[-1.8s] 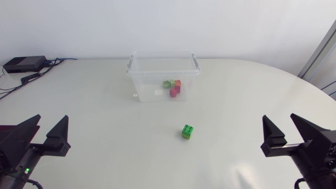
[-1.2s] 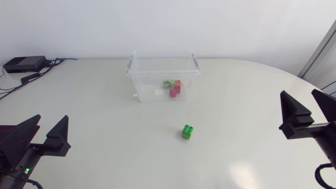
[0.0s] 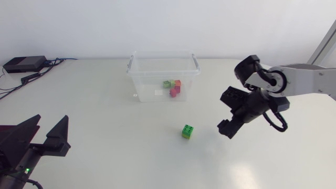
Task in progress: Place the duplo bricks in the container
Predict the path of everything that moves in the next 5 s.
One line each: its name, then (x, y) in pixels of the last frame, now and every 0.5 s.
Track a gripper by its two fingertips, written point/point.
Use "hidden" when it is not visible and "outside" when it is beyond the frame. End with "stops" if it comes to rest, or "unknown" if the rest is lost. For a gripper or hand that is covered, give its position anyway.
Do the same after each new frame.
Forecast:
dark green duplo brick: (188, 130) (188, 130) (188, 130) (188, 130) (188, 130) hidden hidden hidden (195, 131) (197, 95) (193, 70)
lime green duplo brick: (187, 134) (187, 134) (187, 134) (187, 134) (187, 134) hidden hidden hidden (194, 134) (196, 98) (190, 73)
robot's right gripper: (219, 136)/(233, 121) (202, 140)/(210, 123) (187, 136)/(194, 119) (184, 141)/(191, 125) (183, 142)/(190, 126) (185, 141)/(191, 127) (186, 142)/(192, 130) (185, 142)/(189, 132) (190, 142)/(192, 136) (193, 102)/(197, 96) (184, 78)/(189, 75)

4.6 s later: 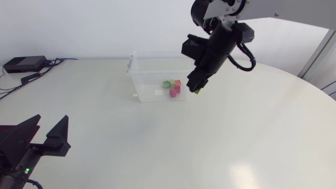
dark green duplo brick: (197, 86) (192, 67) (185, 54) (180, 39) (180, 56) (180, 91) (174, 90) stops
lime green duplo brick: (196, 89) (189, 70) (183, 56) (178, 41) (171, 55) (157, 88) (147, 89) stops
red duplo brick: (177, 89) (177, 89) (177, 89) (177, 89) (179, 88) (182, 87) stops
robot's right gripper: (192, 95)/(197, 90) (182, 77)/(187, 73) (179, 60)/(184, 57) (173, 41)/(179, 39) (171, 36)/(177, 34) (164, 47)/(181, 42) (168, 39)/(187, 34) (187, 34)/(208, 29) (219, 46)/(242, 41) (244, 71)/(270, 65) (258, 94)/(287, 86)

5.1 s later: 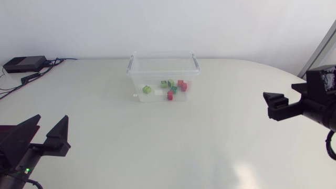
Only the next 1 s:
robot's right gripper: (259, 97)/(289, 89) (264, 110)/(295, 101) (263, 116)/(294, 112)

